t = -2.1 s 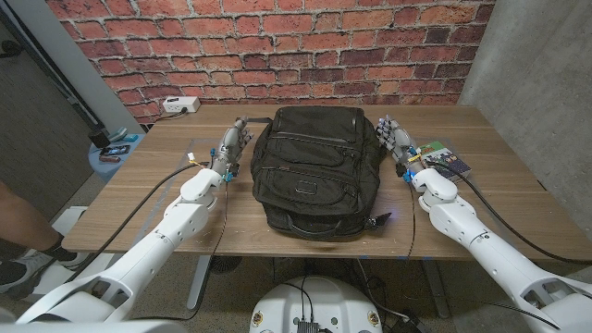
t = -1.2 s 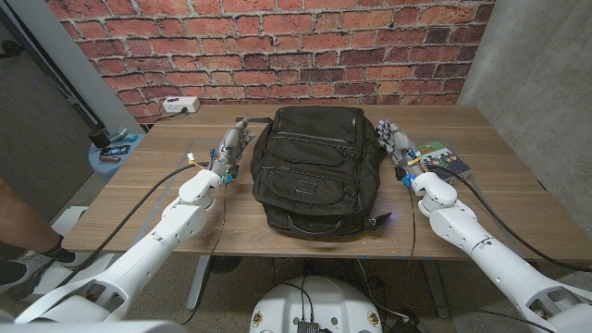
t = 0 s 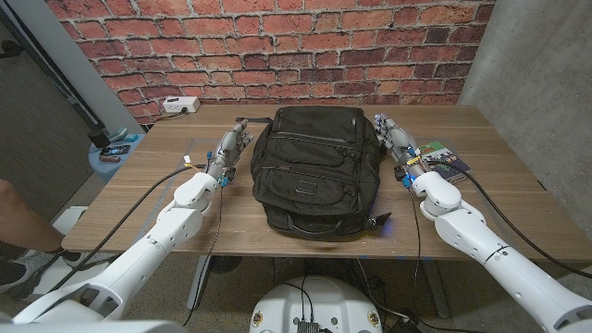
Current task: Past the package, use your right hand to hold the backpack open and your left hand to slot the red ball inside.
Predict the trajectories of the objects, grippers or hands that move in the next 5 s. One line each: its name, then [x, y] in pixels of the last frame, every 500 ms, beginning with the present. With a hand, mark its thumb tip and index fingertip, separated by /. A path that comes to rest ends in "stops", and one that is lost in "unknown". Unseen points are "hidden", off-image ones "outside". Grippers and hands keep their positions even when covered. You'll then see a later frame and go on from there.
right robot hand: [381, 117]/[376, 117] [385, 116]/[380, 115] [385, 117]/[381, 115] [383, 120]/[381, 116] [380, 124]/[377, 117] [371, 126]/[374, 119] [364, 131]/[370, 121] [356, 138]/[364, 125] [345, 146]/[354, 130] [339, 157]/[347, 137] [336, 168]/[344, 144]

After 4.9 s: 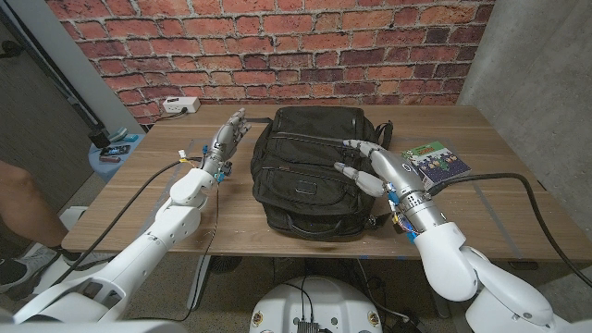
right robot hand: [336, 166]/[344, 142] [335, 176]/[342, 151] [331, 187]/[339, 159] [330, 197]/[335, 166] [332, 204]/[336, 172] [333, 210]/[338, 179] [336, 215]/[341, 185] [339, 217]/[343, 189] [341, 220]/[343, 193] [342, 222]/[343, 197] [341, 219]/[340, 200]

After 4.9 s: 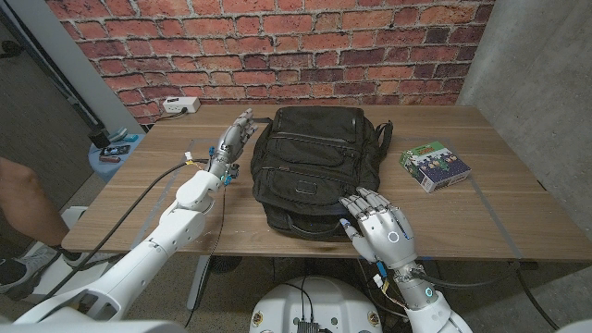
left robot hand: [244, 119]/[250, 110] [244, 121]/[249, 112] [243, 123]/[248, 115] [242, 124]/[248, 117] [242, 126]/[248, 118] [241, 128]/[248, 119] [241, 128]/[248, 119] [241, 128]/[249, 119] [241, 128]/[249, 120] [239, 128]/[248, 121] [237, 132]/[246, 125]
right robot hand: [341, 220]/[340, 200] [340, 216]/[338, 199] [339, 212]/[336, 198] [337, 207]/[335, 197] [336, 199]/[333, 190] [335, 191]/[332, 183] [335, 182]/[332, 175] [336, 173]/[332, 166] [336, 165]/[332, 158] [337, 159]/[333, 151] [336, 152]/[331, 145]

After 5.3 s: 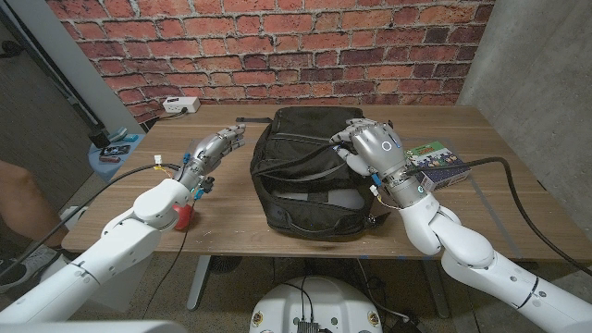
black backpack: [315, 172] [315, 172] [315, 172] [315, 171] [315, 171] [315, 171] [315, 170] [314, 168] [314, 165] [314, 162] [314, 160]
left robot hand: [235, 134]/[245, 128] [234, 137]/[244, 130] [235, 140]/[246, 134] [239, 144]/[249, 138] [240, 150]/[250, 145] [237, 157]/[245, 152] [227, 164]/[233, 156] [218, 171]/[225, 162] [215, 177]/[222, 168] [213, 183]/[219, 172] [211, 188]/[215, 176]
right robot hand: [335, 148]/[330, 142] [332, 138]/[328, 132] [330, 129]/[325, 122] [328, 120]/[324, 114] [328, 115]/[324, 109] [328, 113]/[324, 106] [327, 110]/[323, 104] [325, 104]/[322, 97] [323, 96]/[321, 87] [322, 92]/[321, 82] [326, 87]/[323, 79]

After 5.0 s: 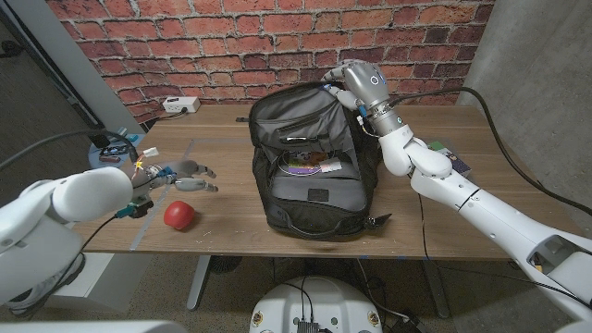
left robot hand: [211, 188]/[215, 176] [202, 192]/[201, 178] [191, 195]/[188, 180] [181, 197]/[176, 180] [177, 201]/[169, 182] [178, 204]/[166, 184] [178, 207]/[163, 187] [178, 208]/[162, 189] [179, 209]/[162, 190] [183, 211]/[166, 191] [187, 212]/[169, 193]

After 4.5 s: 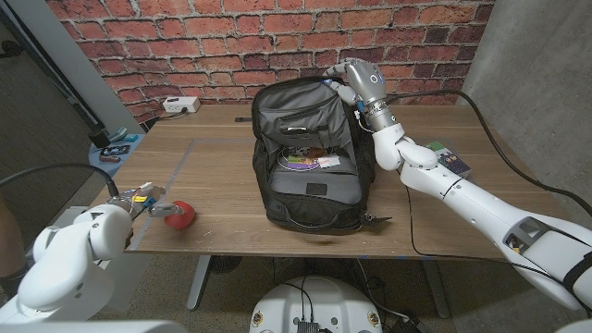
red ball: [179, 216] [179, 216] [179, 216] [177, 216] [174, 216] [170, 216] [171, 214] [174, 212] [177, 208] [180, 204] [191, 199]
left robot hand: [183, 211]/[166, 191] [187, 212]/[169, 193] [191, 213]/[173, 194] [192, 215]/[175, 197] [190, 216]/[173, 199] [186, 216]/[172, 198] [186, 216]/[173, 197] [189, 215]/[176, 194] [193, 212]/[180, 192] [197, 210]/[185, 189] [207, 204]/[196, 183]

